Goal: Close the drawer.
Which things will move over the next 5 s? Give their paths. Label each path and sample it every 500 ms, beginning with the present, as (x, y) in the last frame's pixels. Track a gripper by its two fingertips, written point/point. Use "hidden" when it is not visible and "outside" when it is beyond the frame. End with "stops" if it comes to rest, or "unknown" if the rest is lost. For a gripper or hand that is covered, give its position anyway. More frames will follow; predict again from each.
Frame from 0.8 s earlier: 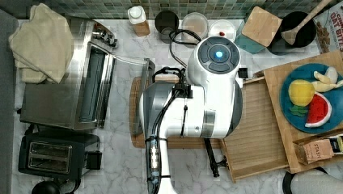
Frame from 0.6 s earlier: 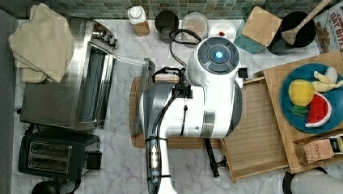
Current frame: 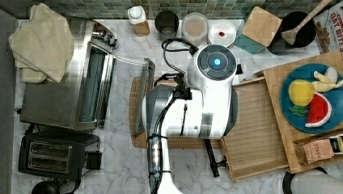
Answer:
wooden drawer with black handle: (248, 128) (248, 128) (248, 128) (248, 128) (248, 128) (248, 128) (248, 128) (251, 128) (257, 126) (272, 122) (295, 115)
gripper: (194, 94)/(190, 91) (187, 102)/(183, 101) (179, 108)/(175, 107) (181, 126)/(176, 126) (182, 125)/(178, 125) (186, 135)/(181, 136) (193, 143)/(189, 144) (200, 136)/(196, 137) (213, 133)/(209, 135) (229, 129)/(224, 130) (254, 121)/(250, 123)

